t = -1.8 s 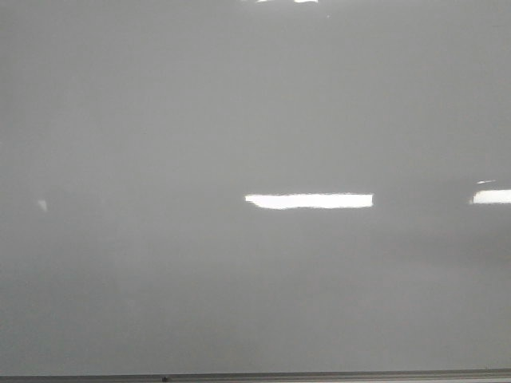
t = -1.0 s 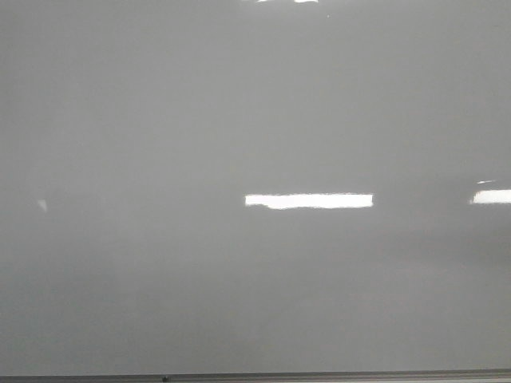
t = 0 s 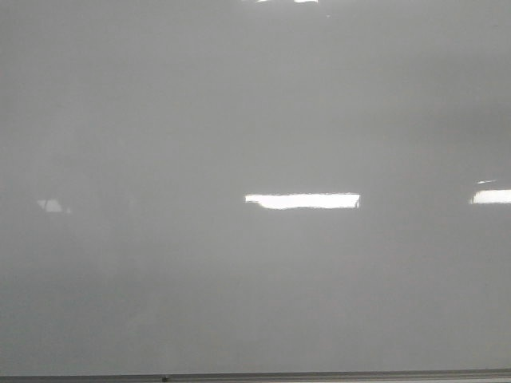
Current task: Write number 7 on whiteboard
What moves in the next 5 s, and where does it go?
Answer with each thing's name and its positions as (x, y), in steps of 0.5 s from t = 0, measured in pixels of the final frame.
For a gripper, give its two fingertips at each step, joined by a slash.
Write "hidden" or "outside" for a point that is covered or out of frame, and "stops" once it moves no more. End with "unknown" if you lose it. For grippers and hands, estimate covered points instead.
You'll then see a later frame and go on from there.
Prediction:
black-tipped white marker with taped red piece: hidden hidden hidden hidden hidden hidden hidden hidden (134, 18) (221, 50) (273, 69)
left gripper: outside outside outside outside outside (3, 43)/(6, 89) (5, 50)/(1, 74) outside (117, 77)/(102, 75) (174, 131)/(163, 120) (208, 163)/(200, 147)
right gripper: outside outside outside outside outside outside outside outside outside (505, 54)/(458, 35) (439, 73)/(399, 35)

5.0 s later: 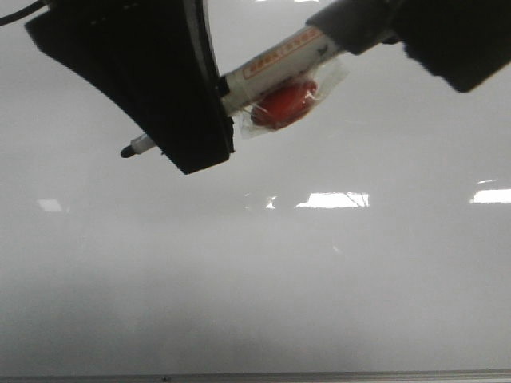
black-tipped white marker with taped red piece: (273, 69) (274, 69) (358, 73) (438, 64) (437, 28) (368, 11) (364, 30) (360, 57) (353, 88) (387, 76) (479, 30)
left gripper: (208, 163)/(200, 147) (208, 163)/(200, 147) (131, 66)/(123, 58) (57, 13)/(46, 11) (17, 25)/(4, 26) stops
right gripper: (442, 73)/(401, 35) (362, 66)/(344, 40) (433, 58)/(416, 35) (479, 53)/(461, 32) outside outside outside (385, 57)/(383, 46) (379, 91)/(380, 78) (376, 97)/(377, 84) outside

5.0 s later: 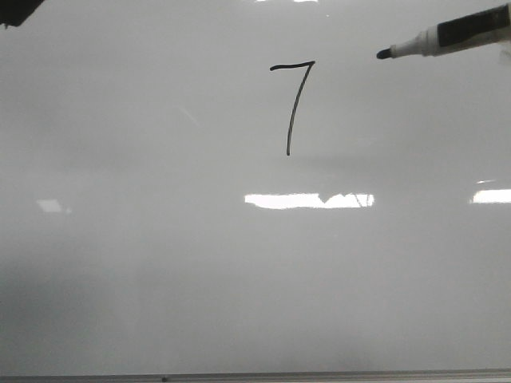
black-tipped white marker with taped red piece: (479, 30) (476, 21) (418, 57) (392, 74) (391, 74) hidden hidden hidden hidden hidden hidden
left gripper: (18, 24)/(5, 25) outside (329, 53)/(297, 54) (341, 92)/(312, 90) (354, 137)/(329, 130) outside outside outside outside outside outside

